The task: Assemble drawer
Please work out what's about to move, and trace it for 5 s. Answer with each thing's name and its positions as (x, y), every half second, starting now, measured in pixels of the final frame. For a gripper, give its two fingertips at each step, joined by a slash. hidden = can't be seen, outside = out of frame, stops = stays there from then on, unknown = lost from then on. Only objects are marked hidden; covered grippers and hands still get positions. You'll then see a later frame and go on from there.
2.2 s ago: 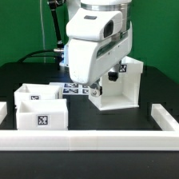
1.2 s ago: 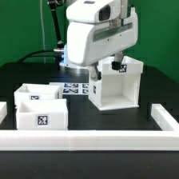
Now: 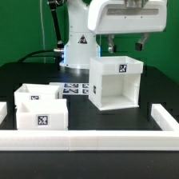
white drawer housing: (116, 83) (116, 83) (116, 83) (116, 83) (115, 83) (112, 84) (109, 89) (110, 98) (116, 101) (116, 99) (122, 98)
gripper: (116, 52)/(138, 50) (117, 53)/(139, 52) (120, 62)/(140, 61) (121, 67)/(140, 65) (127, 67)/(133, 66) (129, 66)/(131, 66) (125, 70)/(126, 70) (131, 79)/(133, 79) (139, 81)/(141, 81) (141, 81)/(143, 81) (139, 80)/(141, 80)

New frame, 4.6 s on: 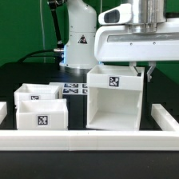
white drawer housing: (115, 99) (123, 97) (131, 96) (138, 97) (143, 102) (146, 105) stops
gripper: (140, 81)/(142, 81) (140, 80)/(142, 80) (144, 80)/(145, 80) (146, 84)/(147, 85) (152, 90)/(153, 90) (156, 94)/(157, 94) (152, 89)/(162, 94) (137, 61)/(159, 61) (116, 55)/(143, 53) (103, 56)/(132, 54) (69, 67)/(99, 66)

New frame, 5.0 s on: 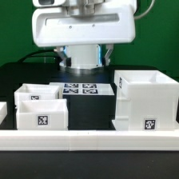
white drawer with knob: (42, 116) (42, 116) (42, 116) (42, 116) (42, 116) (42, 116) (42, 116) (41, 115) (44, 111) (48, 110) (62, 111)
gripper: (69, 67)/(99, 66) (66, 71)/(97, 70) (47, 92)/(77, 91) (45, 106)/(74, 105) (45, 108)/(73, 107) (46, 114)/(74, 113) (54, 114)/(66, 114) (59, 114)/(61, 114) (61, 110)/(63, 110) (61, 106)/(63, 106) (66, 106)/(67, 105)

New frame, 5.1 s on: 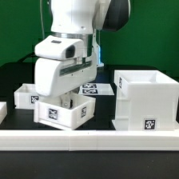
white drawer with knob: (65, 111) (71, 113) (79, 114) (85, 116) (88, 117) (90, 119) (96, 120) (97, 121) (98, 122) (99, 122) (100, 122)
gripper: (67, 106)/(68, 105) (65, 107)/(66, 106) (76, 109)/(76, 108) (78, 110)/(79, 109) (81, 111)/(81, 111) (80, 111)/(80, 111) (84, 113)/(84, 112) (85, 114)/(85, 113) (85, 114)/(85, 114) (87, 114)/(87, 114) (87, 115)/(87, 114)

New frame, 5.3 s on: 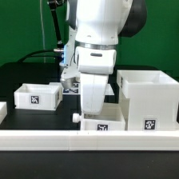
white drawer with knob: (101, 122) (104, 121) (105, 121) (106, 121) (107, 121) (108, 122) (109, 122) (113, 121) stops
gripper: (89, 115)/(89, 115) (90, 116)/(90, 115) (90, 116)/(90, 115) (90, 117)/(89, 116) (92, 118)/(92, 117) (93, 118)/(93, 117) (95, 117)/(94, 117) (95, 117)/(94, 116) (97, 110)/(94, 101) (79, 95)/(75, 86) (66, 97)/(63, 88)

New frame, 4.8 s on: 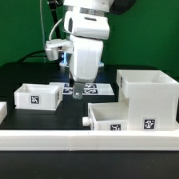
white drawer with knob: (113, 121) (113, 121) (115, 121) (116, 121) (118, 121) (119, 121) (124, 121) (127, 121) (127, 121) (130, 121) (133, 120)
gripper: (75, 95)/(71, 86) (59, 109)/(55, 97) (75, 122)/(69, 109) (79, 123)/(74, 109) (89, 124)/(81, 109) (90, 123)/(84, 108) (100, 123)/(92, 108) (100, 122)/(92, 105) (97, 120)/(89, 104) (99, 121)/(93, 104) (107, 117)/(101, 98)

